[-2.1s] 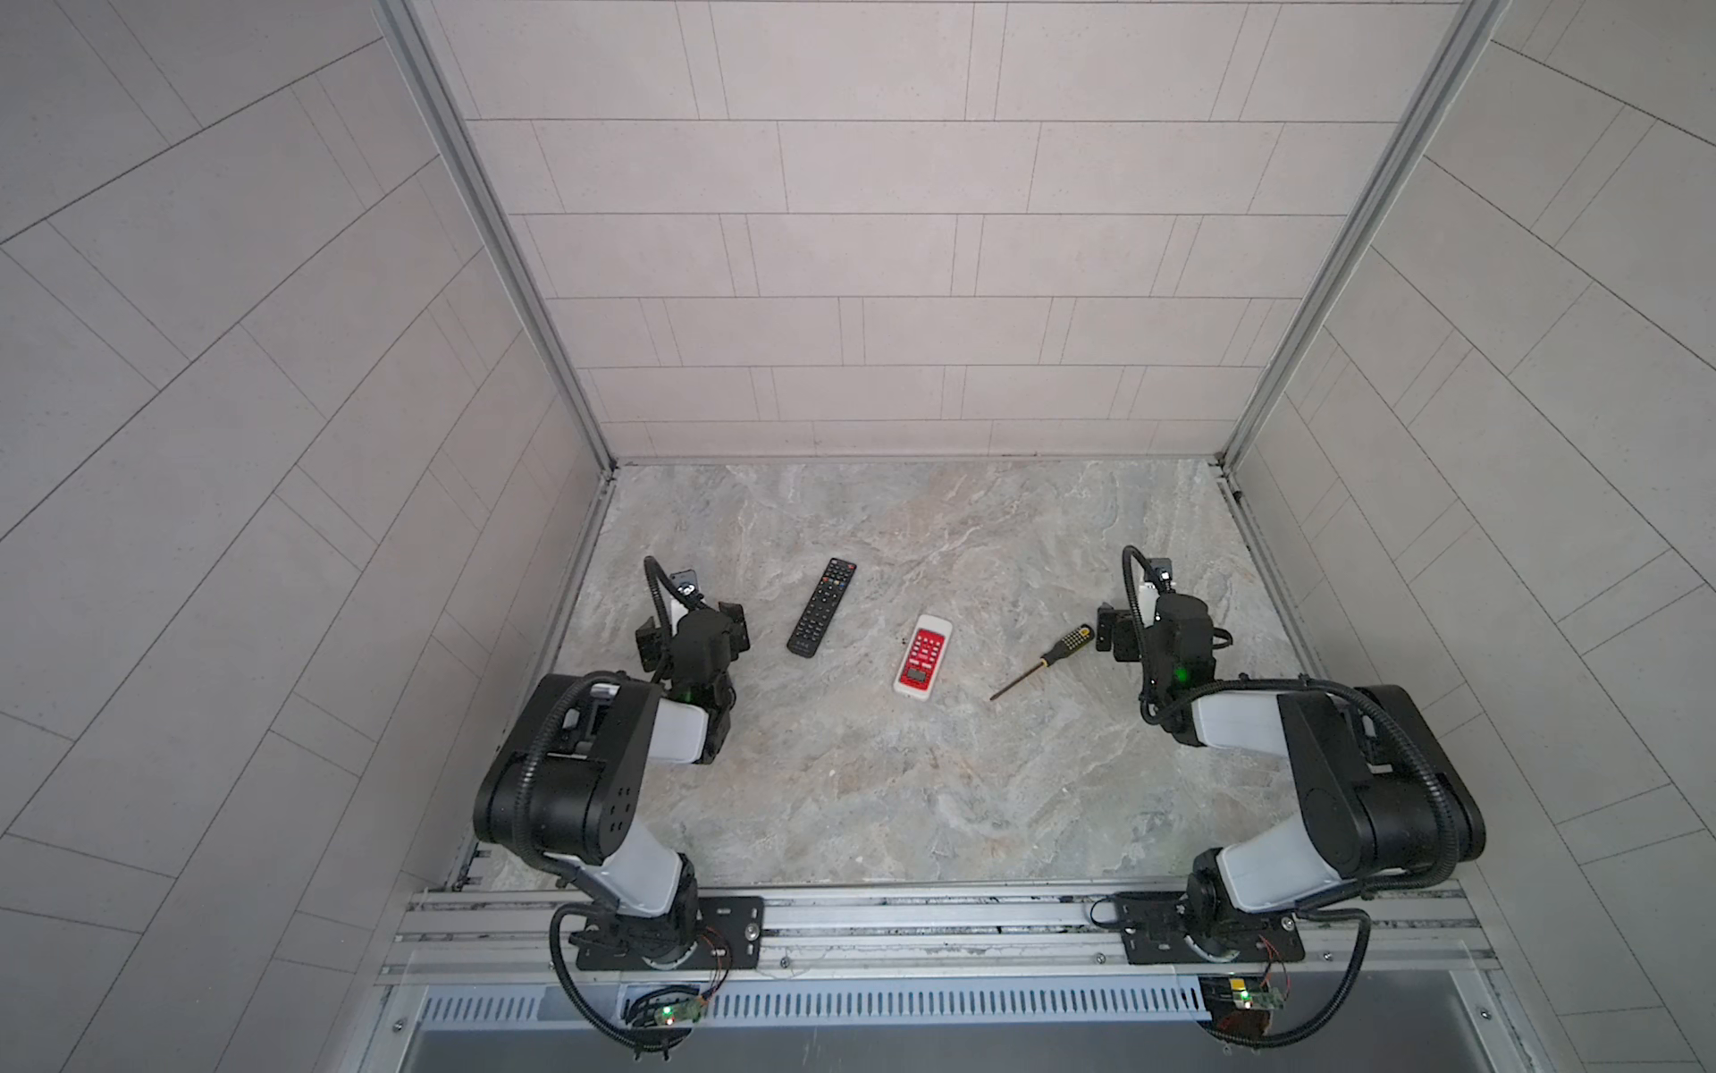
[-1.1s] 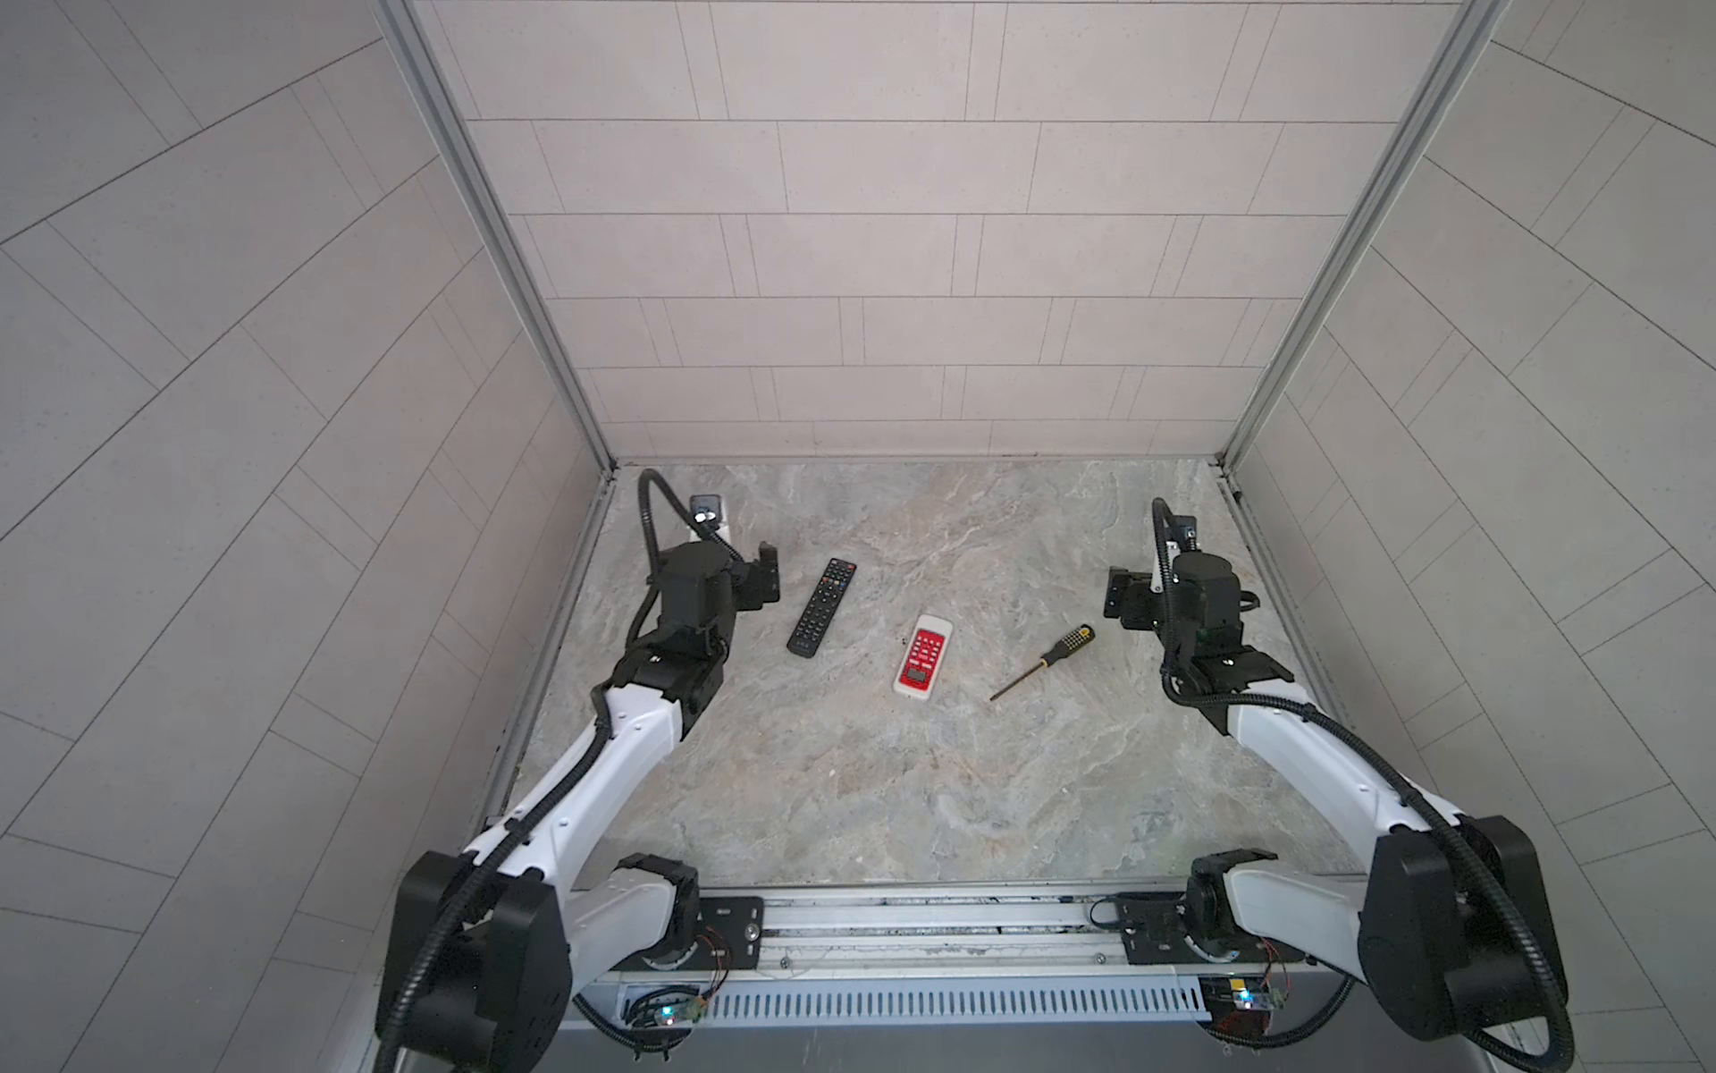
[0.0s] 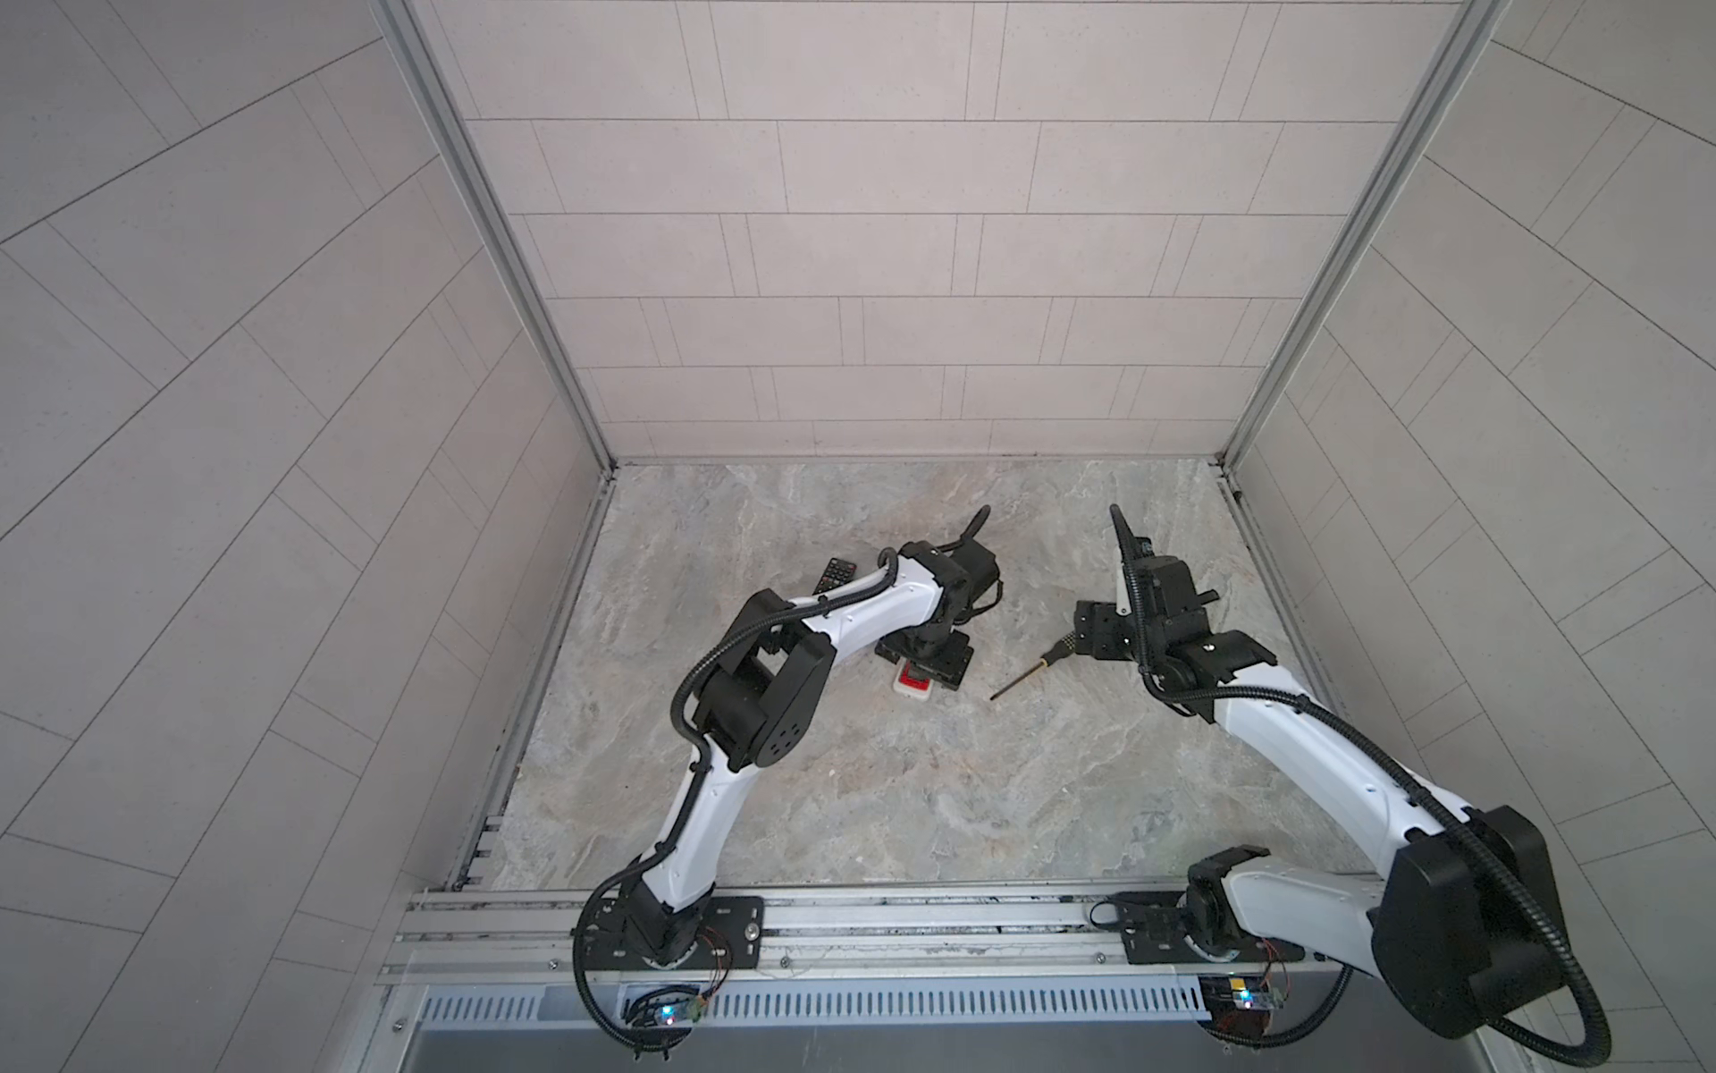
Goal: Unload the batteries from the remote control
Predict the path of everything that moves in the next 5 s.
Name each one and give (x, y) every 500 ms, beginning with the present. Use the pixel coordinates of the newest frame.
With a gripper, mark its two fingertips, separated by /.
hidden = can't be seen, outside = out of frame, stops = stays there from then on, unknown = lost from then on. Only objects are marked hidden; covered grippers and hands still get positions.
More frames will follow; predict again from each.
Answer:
white and red remote control: (922, 657) (925, 657) (925, 644) (929, 646) (934, 651) (938, 659) (952, 671) (963, 673) (957, 665) (949, 660) (938, 644)
left gripper: (896, 657)/(955, 676) (901, 663)/(941, 679) (901, 649)/(930, 668) (905, 651)/(930, 672) (909, 655)/(931, 679) (906, 658)/(930, 674) (879, 663)/(917, 636) (855, 703)/(901, 673) (912, 708)/(928, 673) (906, 703)/(922, 663) (913, 672)/(927, 651)
right gripper: (1078, 617)/(1126, 630) (1072, 622)/(1115, 638) (1040, 671)/(1067, 714) (985, 642)/(1012, 694) (948, 632)/(973, 679) (944, 641)/(965, 669) (957, 652)/(976, 676) (981, 649)/(995, 681) (981, 636)/(1003, 679) (981, 628)/(1005, 676) (993, 610)/(992, 663)

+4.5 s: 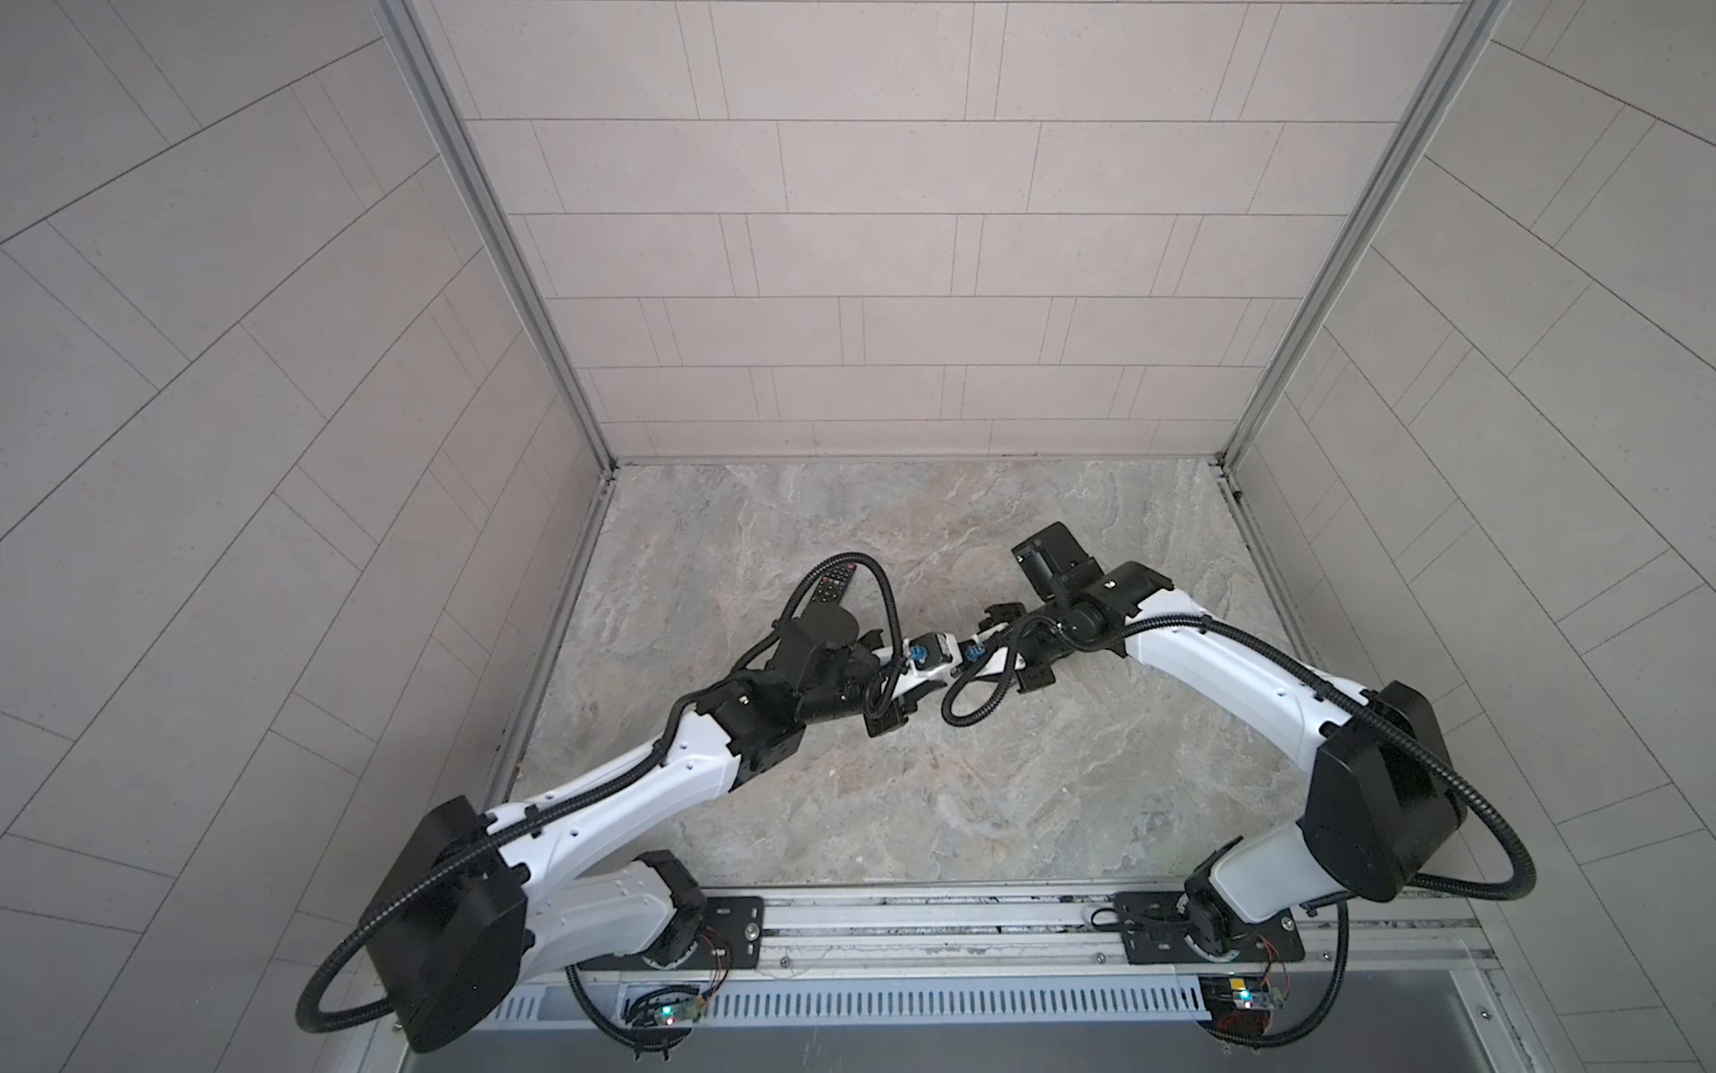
white and red remote control: (949, 660) (938, 644) (938, 620) (947, 614) (950, 613) (951, 610) (947, 611) (940, 614) (933, 621) (920, 640) (915, 649)
white battery cover: hidden (968, 633) (970, 614) (981, 613) (985, 613) (986, 610) (985, 611) (988, 606) (992, 601) hidden hidden
left gripper: (906, 703)/(922, 663) (913, 672)/(927, 651) (923, 637)/(930, 623) (942, 626)/(948, 615) (942, 622)/(948, 612) (937, 617)/(942, 608) (931, 616)/(937, 608) (929, 621)/(934, 613) (926, 629)/(931, 620) (916, 648)/(924, 635) (912, 657)/(921, 644)
right gripper: (981, 628)/(1005, 676) (993, 610)/(992, 663) (991, 615)/(1013, 649) (983, 608)/(1000, 627) (982, 606)/(992, 621) (983, 606)/(989, 618) (984, 608)/(987, 619) (987, 604)/(989, 613) (992, 600)/(995, 608) (1003, 607)/(1013, 618) (1000, 618)/(1013, 629)

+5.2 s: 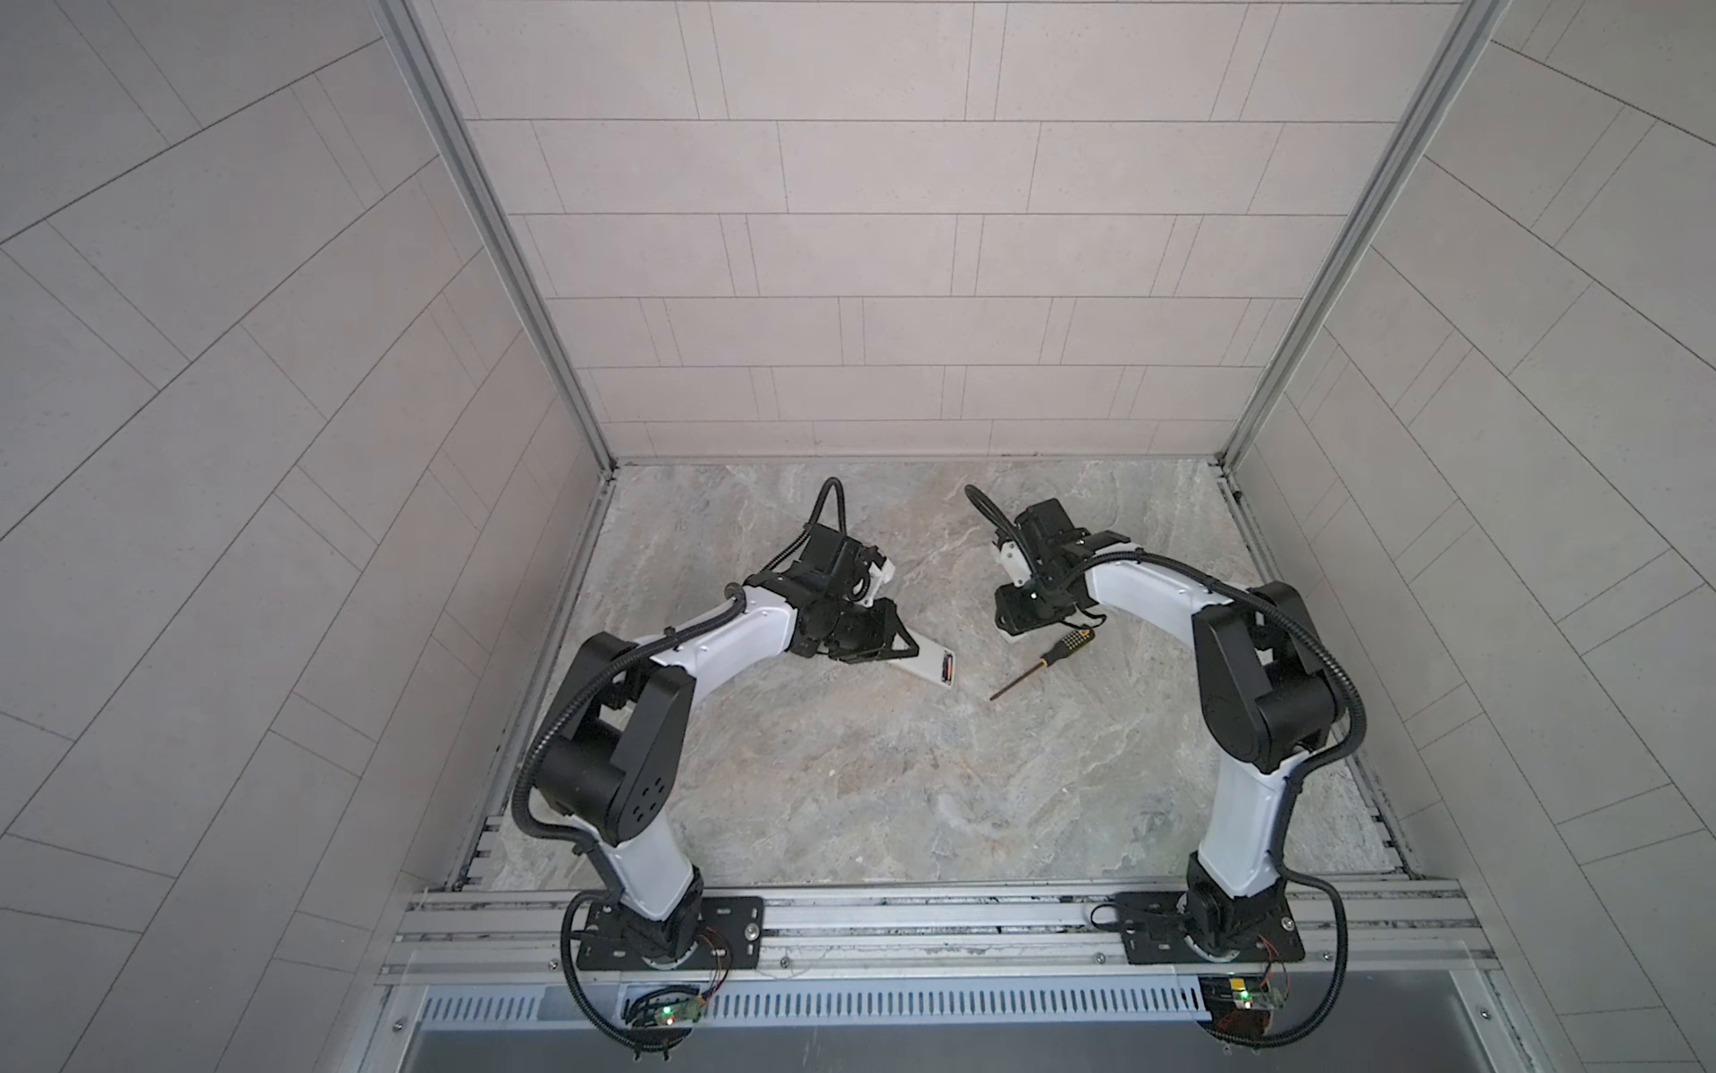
left gripper: (912, 660)/(920, 646) (914, 660)/(922, 646) (886, 664)/(908, 655) (850, 664)/(889, 659) (807, 646)/(857, 640) (764, 644)/(801, 623) (766, 646)/(802, 618) (765, 653)/(807, 624) (762, 663)/(815, 630) (787, 662)/(848, 626) (823, 639)/(887, 608)
right gripper: (998, 622)/(1011, 633) (1029, 620)/(1051, 651) (1020, 629)/(1046, 665) (993, 644)/(1021, 681) (949, 664)/(969, 700) (940, 661)/(941, 701) (945, 663)/(942, 707) (945, 662)/(942, 705) (948, 666)/(937, 707) (973, 641)/(968, 678) (1016, 600)/(1040, 634)

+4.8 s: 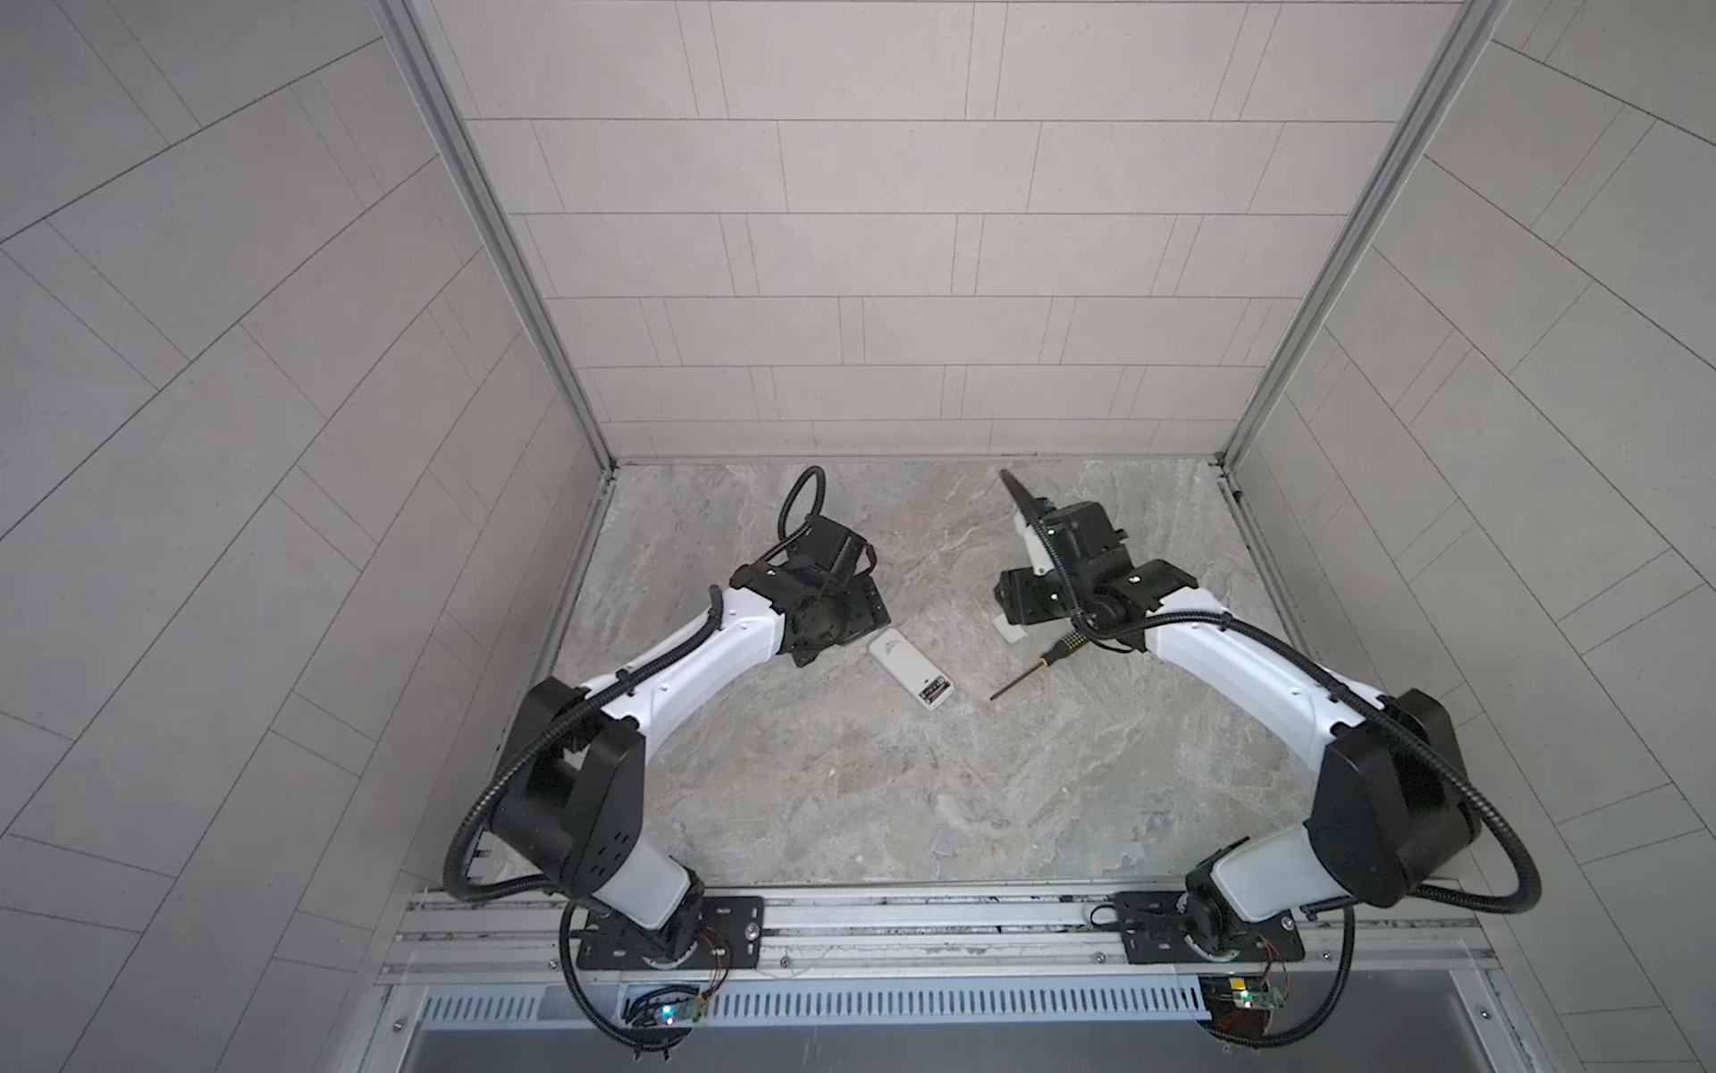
left gripper: (818, 652)/(882, 620) (831, 620)/(894, 591) (839, 604)/(901, 579) (850, 611)/(909, 590) (904, 624)/(950, 604) (957, 636)/(992, 617) (1001, 646)/(1028, 628) (1029, 656)/(1056, 631) (1042, 664)/(1069, 636) stops
right gripper: (1000, 587)/(1016, 620) (1039, 619)/(1075, 655) (1062, 638)/(1101, 669) (1060, 632)/(1081, 650) (1053, 613)/(1072, 627) (1045, 594)/(1062, 604) (1042, 582)/(1058, 590) (1056, 584)/(1072, 593) (1069, 589)/(1085, 600) stops

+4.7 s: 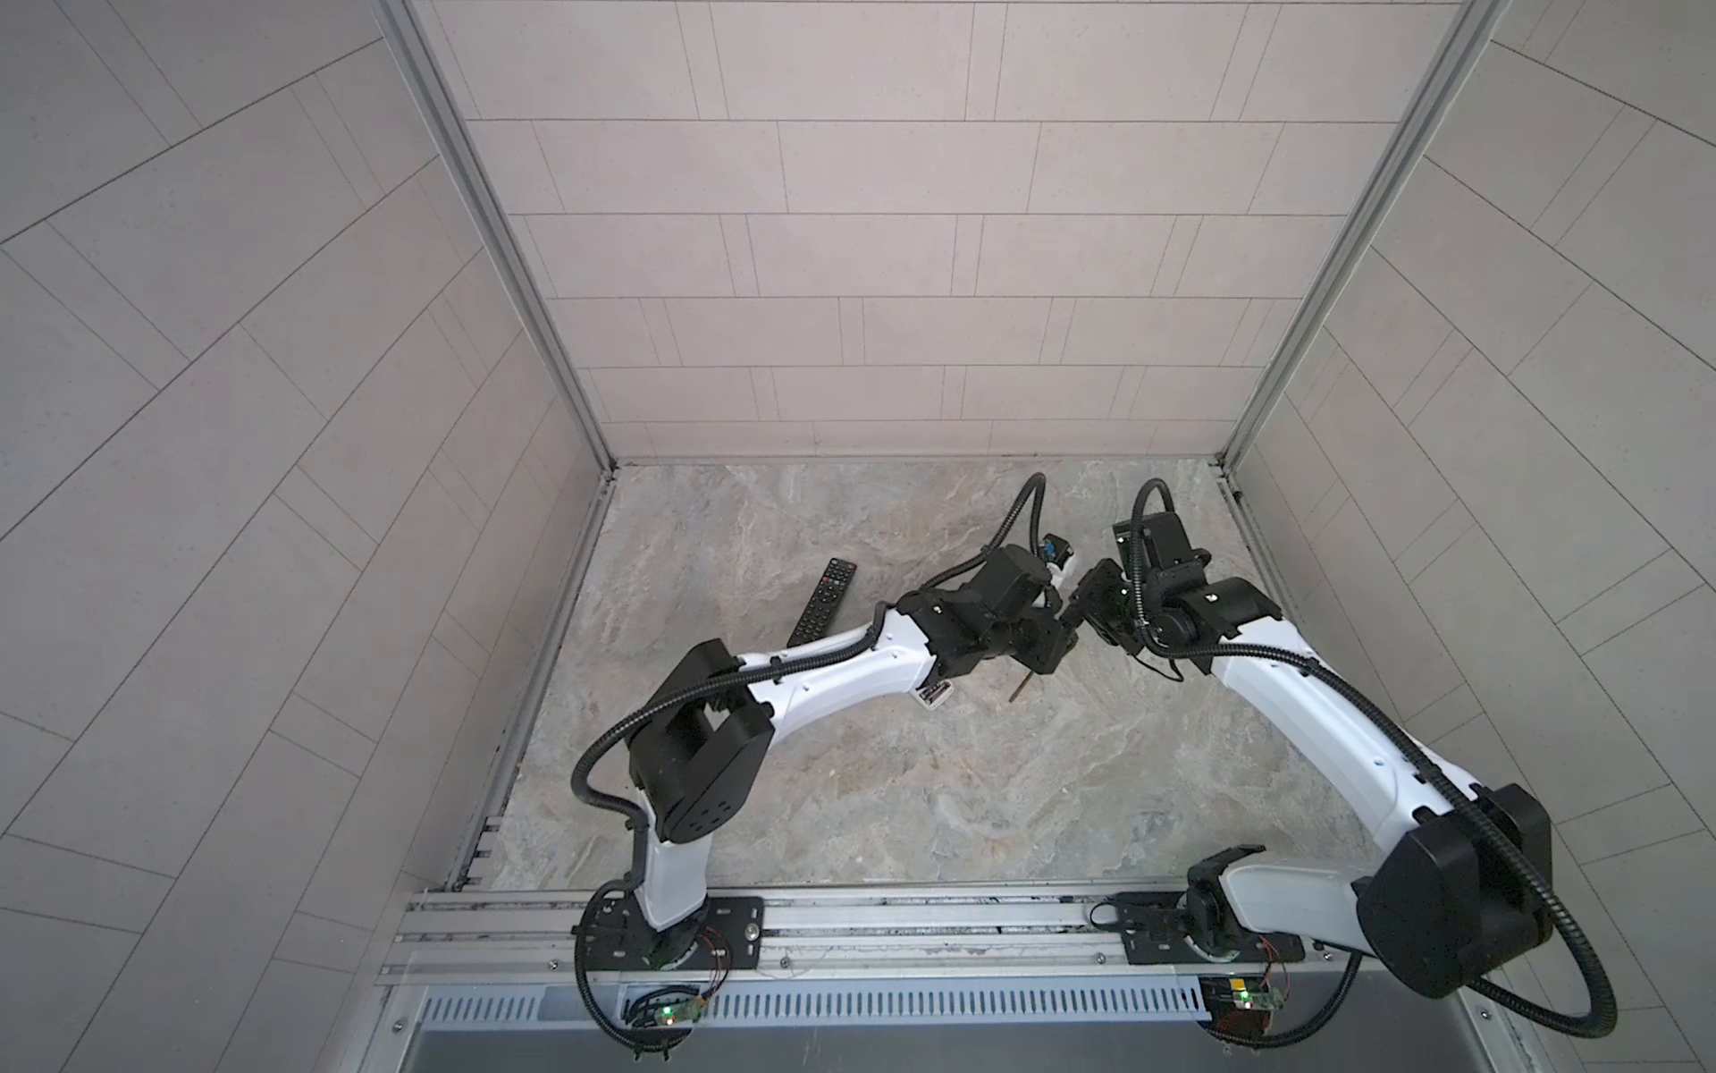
left gripper: (1048, 671)/(1075, 638) (1041, 680)/(1069, 646) (1041, 681)/(1070, 645) (1045, 676)/(1075, 639) (1046, 659)/(1076, 628) (1060, 623)/(1078, 607) (1061, 627)/(1081, 613) (1059, 635)/(1081, 618) (1045, 639)/(1071, 618) (1008, 635)/(1042, 606) (1035, 651)/(1068, 624)
right gripper: (1075, 596)/(1091, 606) (1079, 597)/(1093, 610) (1081, 598)/(1094, 612) (1081, 598)/(1094, 612) (1073, 582)/(1092, 608) (1074, 569)/(1083, 595) (1067, 570)/(1081, 594) (1066, 577)/(1081, 599) (1064, 579)/(1081, 601) (1062, 567)/(1078, 590) (1051, 568)/(1067, 590)

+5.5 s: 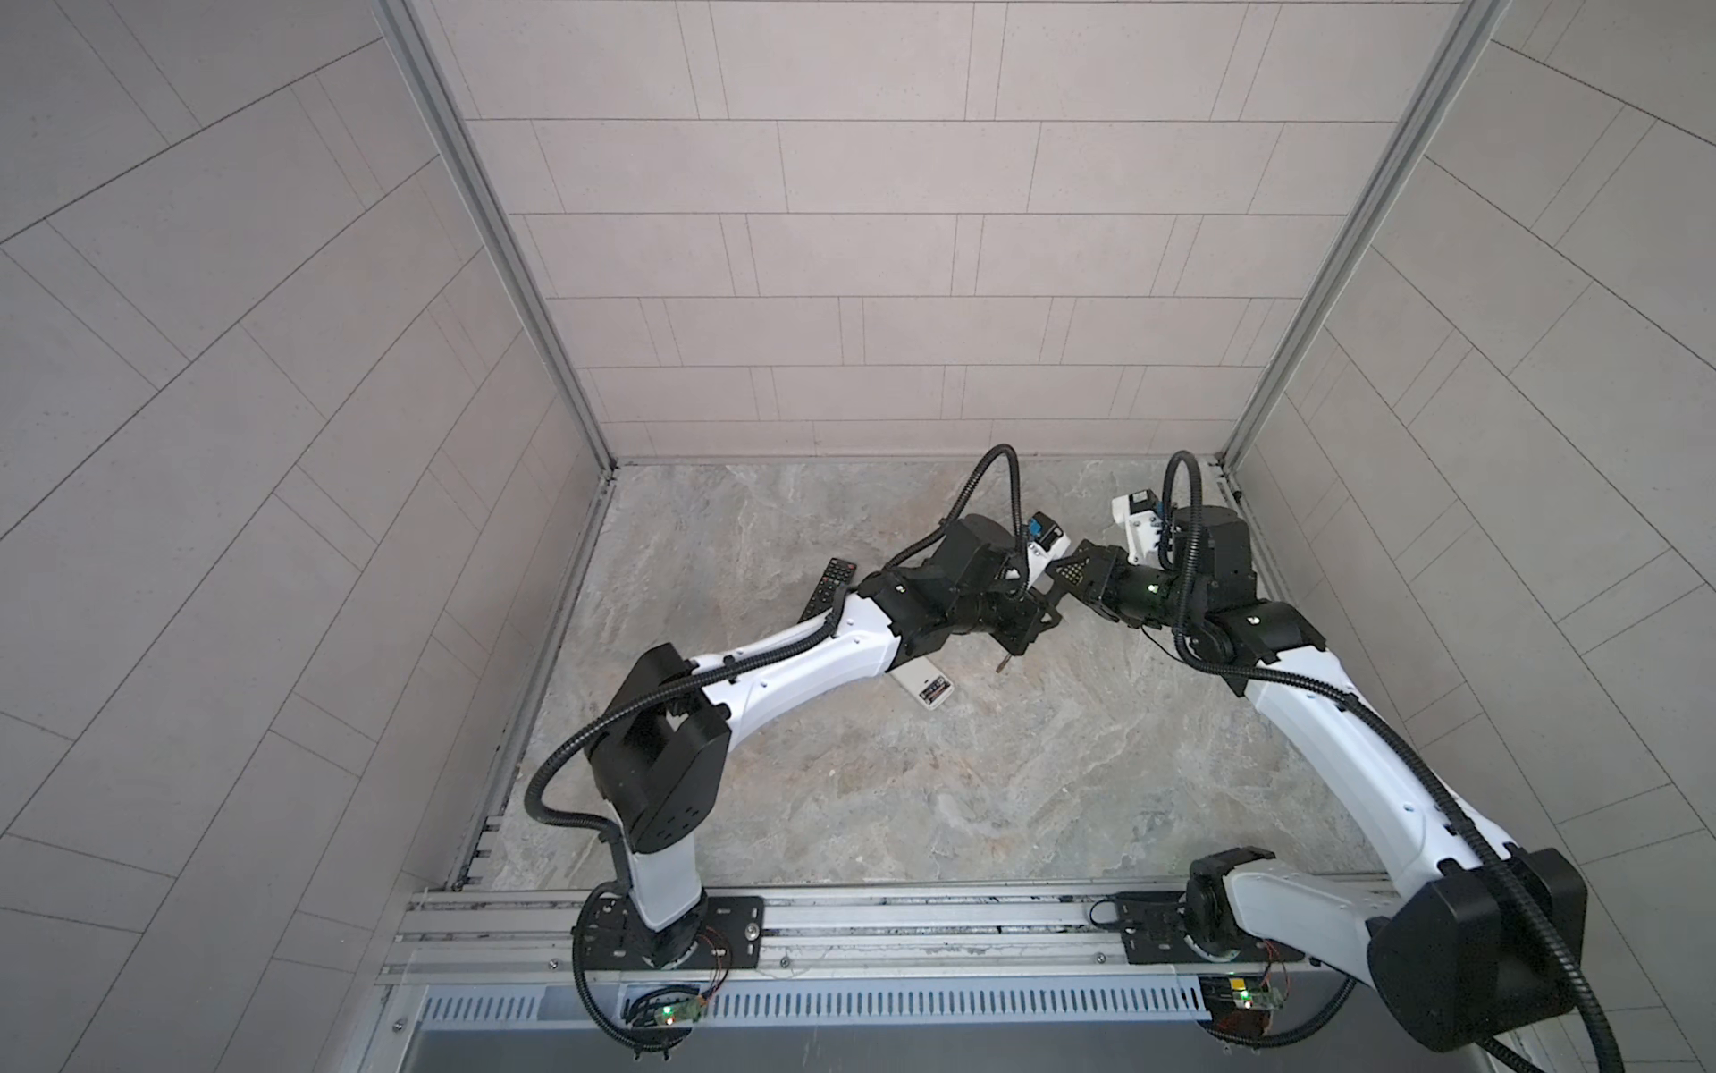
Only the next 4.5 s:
black and yellow screwdriver: (1043, 609) (1038, 617) (1036, 623) (1031, 625) (1030, 626) (1023, 632) (1009, 637) stops
left gripper: (1024, 649)/(1062, 617) (1008, 660)/(1048, 628) (1002, 665)/(1045, 631) (997, 660)/(1038, 626) (947, 622)/(986, 595) (877, 572)/(919, 563) (864, 619)/(925, 589) (874, 668)/(941, 626) (884, 676)/(942, 642) (890, 674)/(935, 653)
right gripper: (1048, 566)/(1064, 590) (1056, 582)/(1067, 601) (1048, 594)/(1059, 610) (1040, 594)/(1052, 613) (1033, 596)/(1046, 616) (1020, 607)/(1034, 626) (999, 615)/(1015, 636) stops

